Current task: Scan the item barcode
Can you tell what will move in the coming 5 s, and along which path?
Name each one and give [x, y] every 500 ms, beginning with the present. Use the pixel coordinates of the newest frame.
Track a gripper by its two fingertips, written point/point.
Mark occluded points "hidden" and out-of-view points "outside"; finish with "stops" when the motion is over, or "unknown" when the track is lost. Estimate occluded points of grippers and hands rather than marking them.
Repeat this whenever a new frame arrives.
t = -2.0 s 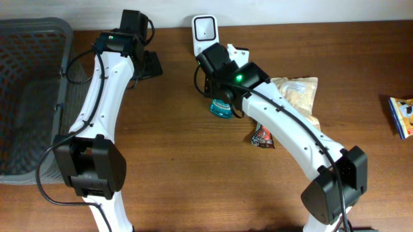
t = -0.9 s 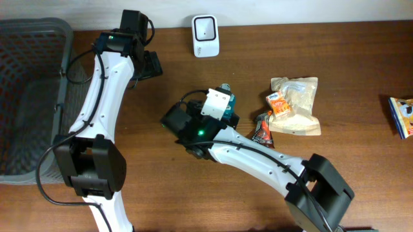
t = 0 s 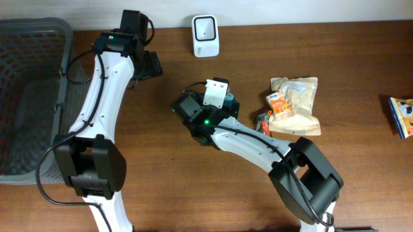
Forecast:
teal mouthwash bottle: [223, 103] [223, 102] [223, 100] hidden [215, 52] [201, 33] [201, 34] [208, 34] [209, 34] [197, 38] [199, 26]
robot's right gripper: [206, 95]/[234, 102] [214, 94]/[234, 100] [211, 93]/[231, 97] [214, 69]/[234, 71] [219, 33]/[234, 41] [211, 25]/[217, 38] [214, 29]/[214, 45] [226, 27]/[224, 43] [219, 29]/[218, 45] [208, 27]/[210, 43] [213, 10]/[217, 26]

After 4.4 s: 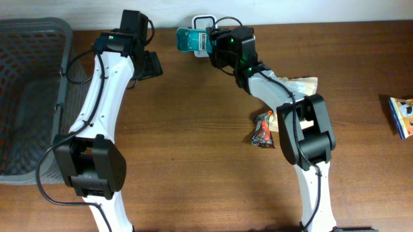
teal mouthwash bottle: [196, 40] [199, 28] [201, 16] [243, 14] [358, 45] [409, 68] [410, 76] [410, 83] [407, 81] stops
robot's right gripper: [209, 32]/[210, 47] [212, 9]/[216, 24] [211, 10]/[218, 23] outside/[265, 1] [382, 23]/[397, 38] outside outside outside outside outside [308, 44]/[339, 55]

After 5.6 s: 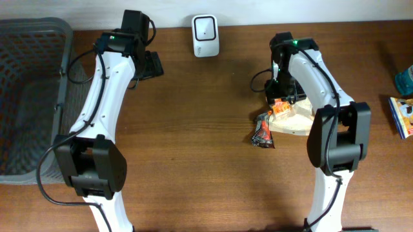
small orange packet: [279, 104] [272, 104] [270, 105] [270, 106] [261, 102] [247, 94] [236, 91] [238, 103] [239, 110] stops
robot's right gripper: [274, 104]/[293, 101] [279, 103]/[280, 103] [274, 89]/[275, 89] [266, 105]/[284, 106] [270, 102]/[270, 102] [239, 87]/[239, 87] [241, 94]/[243, 95] [215, 100]/[238, 95] [253, 93]/[266, 93] [240, 105]/[251, 103] [243, 108]/[244, 108]

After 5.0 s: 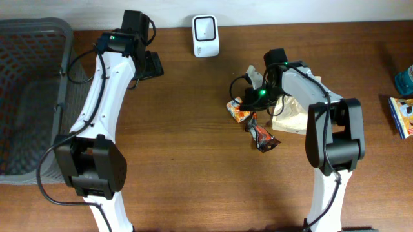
small orange packet: [239, 110] [235, 94] [232, 78] hidden hidden hidden hidden hidden hidden hidden hidden
robot's right gripper: [243, 108]/[244, 108] [235, 78]/[235, 78] [235, 74]/[235, 74] [234, 75]/[234, 75] [222, 21]/[222, 21] [212, 23]/[212, 23] [218, 26]/[219, 26] [310, 20]/[311, 20] [409, 86]/[409, 86] outside outside

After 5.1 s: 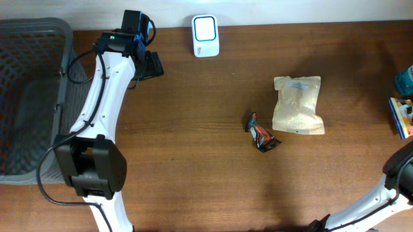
beige pouch: [297, 106] [297, 106] [297, 106] [298, 105] [295, 94] [271, 65] [230, 73] [221, 65] [222, 32] [207, 36] [254, 55]
robot's right gripper: outside [403, 68]/outside [293, 85]/[319, 95] [290, 108]/[303, 110] [292, 99]/[292, 99] [274, 61]/[274, 61] [220, 75]/[220, 75] [219, 71]/[219, 71] [237, 31]/[237, 31] [207, 43]/[207, 43] [214, 43]/[214, 43]

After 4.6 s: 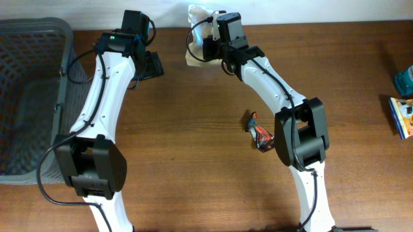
beige pouch: [203, 39] [267, 59] [330, 79] [346, 88] [361, 98] [364, 96] stops
robot's right gripper: [207, 43]/[207, 43] [226, 43]/[226, 43] [329, 74]/[329, 74] [372, 86]/[372, 87] [365, 89]/[379, 98] [321, 72]/[336, 81] [251, 133]/[271, 125] [260, 131]/[265, 129] [254, 114]/[257, 113] [242, 125]/[270, 123] [253, 127]/[270, 130]

